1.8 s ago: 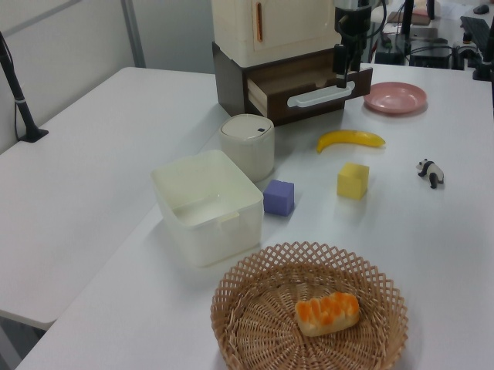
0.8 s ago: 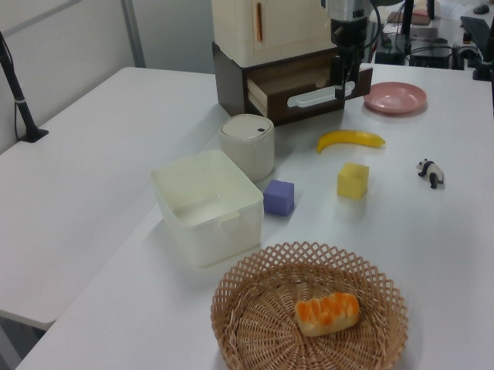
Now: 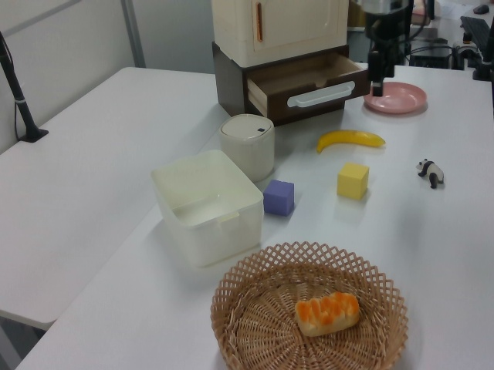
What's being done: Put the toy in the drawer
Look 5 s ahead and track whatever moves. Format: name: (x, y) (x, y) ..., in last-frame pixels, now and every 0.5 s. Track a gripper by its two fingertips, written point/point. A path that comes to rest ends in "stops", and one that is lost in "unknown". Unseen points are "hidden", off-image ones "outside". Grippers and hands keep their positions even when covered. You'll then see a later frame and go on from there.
toy panda: (431, 173) (431, 173) (431, 173) (431, 173) (431, 173) (431, 173) (431, 173) (431, 173) (430, 174) (429, 171) (425, 149)
gripper: (388, 79)/(376, 96) (438, 61)/(426, 78) (447, 61)/(418, 72) (445, 83)/(418, 96) (440, 114)/(416, 127) (444, 134)/(422, 147) (442, 151)/(421, 165) (444, 164)/(423, 178) (439, 175)/(427, 184) (437, 177)/(429, 183) (431, 154)/(424, 160)

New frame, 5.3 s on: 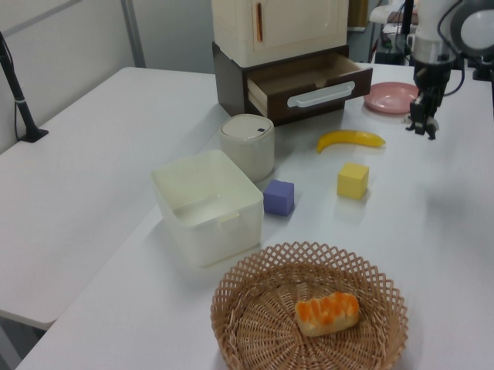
toy panda: (422, 125) (419, 86) (390, 54) (358, 52) (343, 51) (330, 59) (325, 74) (323, 79) stops
gripper: (427, 128)/(420, 134) (425, 88)/(418, 95) (391, 62)/(382, 67) (365, 59)/(355, 64) (348, 56)/(338, 60) (336, 64)/(325, 67) (332, 83)/(320, 86) (336, 81)/(315, 87) (335, 50)/(309, 56) (344, 31)/(317, 35) (358, 35)/(332, 42)

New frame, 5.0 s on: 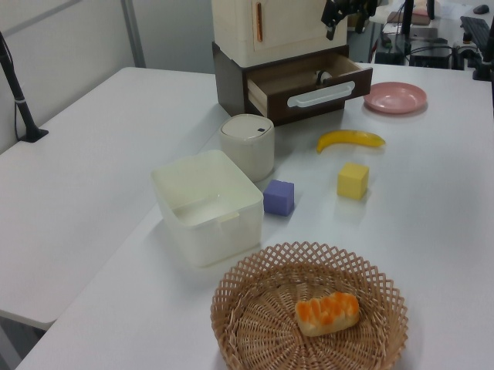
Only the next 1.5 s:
gripper: (358, 34)/(332, 41) (362, 54)/(341, 66) (364, 65)/(346, 80) (362, 65)/(348, 80)

